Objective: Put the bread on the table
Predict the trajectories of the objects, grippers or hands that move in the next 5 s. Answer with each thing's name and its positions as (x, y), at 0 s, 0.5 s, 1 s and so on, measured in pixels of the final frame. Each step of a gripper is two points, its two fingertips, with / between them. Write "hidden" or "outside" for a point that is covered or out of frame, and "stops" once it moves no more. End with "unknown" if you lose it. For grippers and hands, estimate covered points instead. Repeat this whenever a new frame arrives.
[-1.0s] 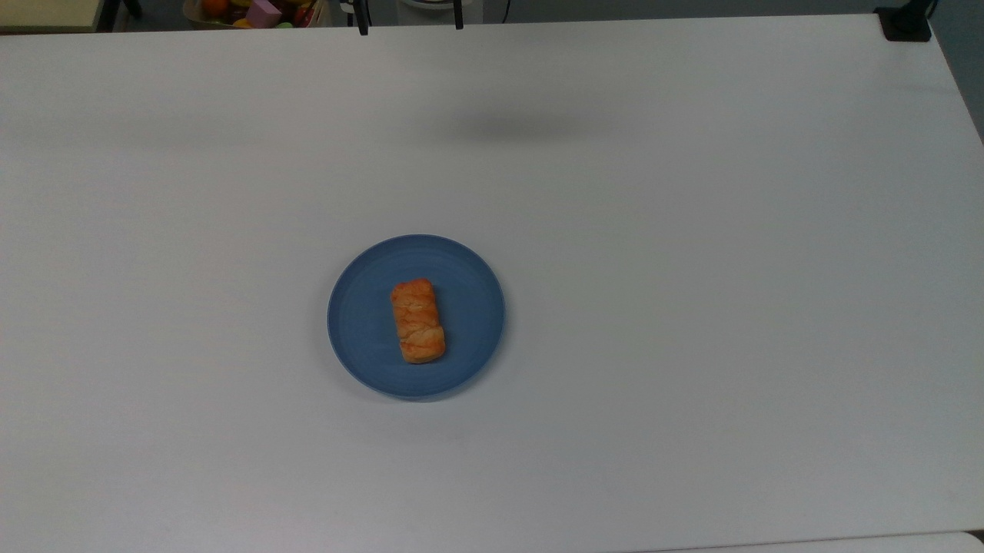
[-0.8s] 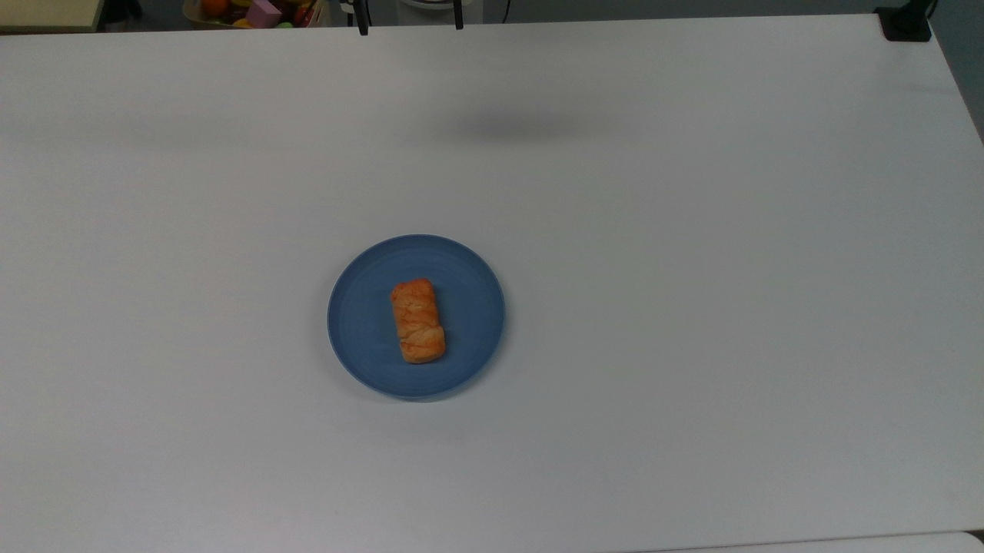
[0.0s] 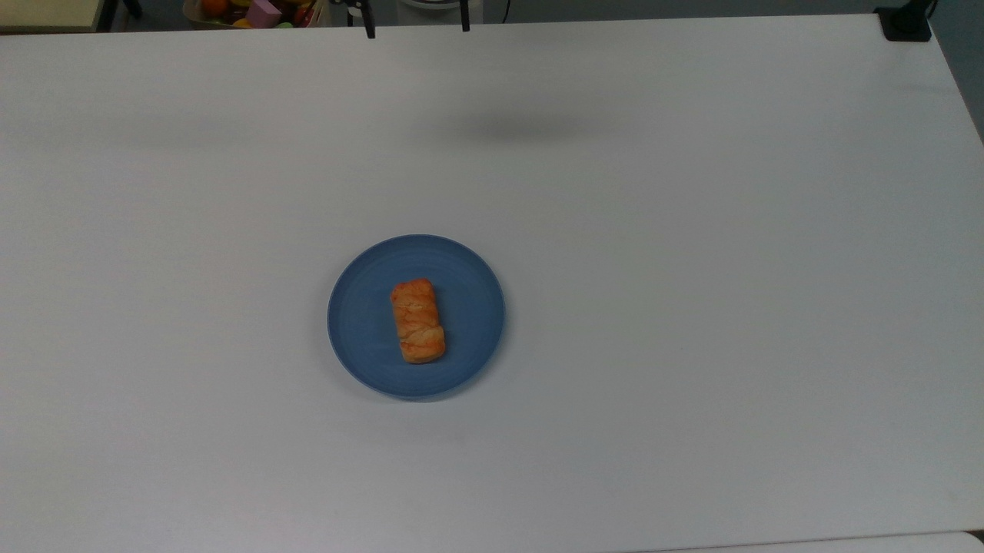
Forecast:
golden-brown bread: (418, 321) (418, 321) (418, 321) (418, 321) (418, 321) (417, 323) (418, 324) (411, 291) (403, 179) (407, 95) (416, 87)
gripper: (378, 35)/(462, 28) (390, 100)/(472, 91) (385, 220)/(462, 209) (372, 287)/(445, 278) (378, 321)/(448, 313) (381, 331)/(439, 324) (402, 332)/(434, 328) (394, 311)/(430, 306) (382, 186)/(420, 182) (386, 84)/(422, 76) (397, 80)/(429, 72)

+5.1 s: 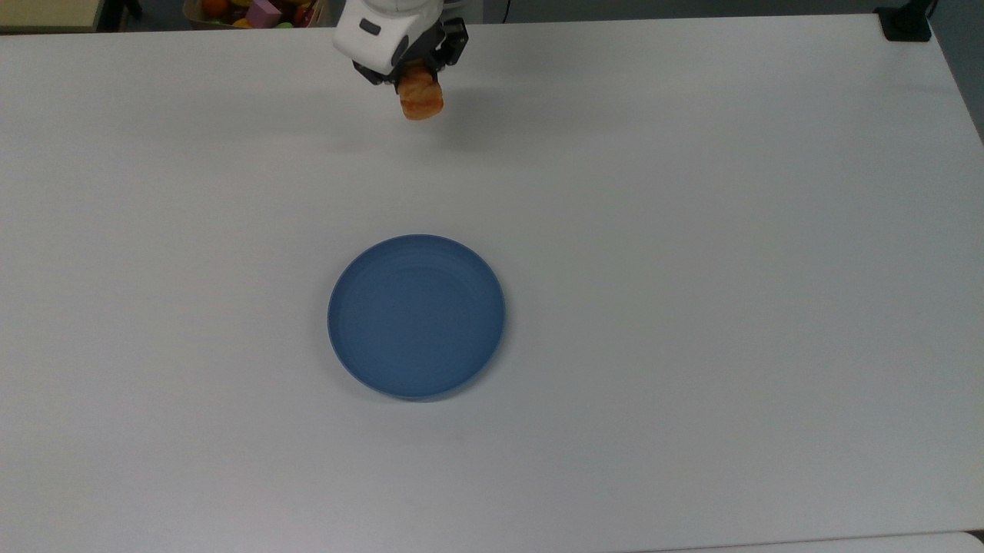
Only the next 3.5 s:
golden-brown bread: (418, 84) (428, 114) (434, 134) stops
gripper: (400, 89)/(432, 81) (413, 123)/(443, 115) (419, 147)/(449, 139) (405, 142)/(463, 136) (400, 110)/(467, 108) (399, 53)/(479, 52) (393, 23)/(480, 19) (389, 27)/(475, 16)

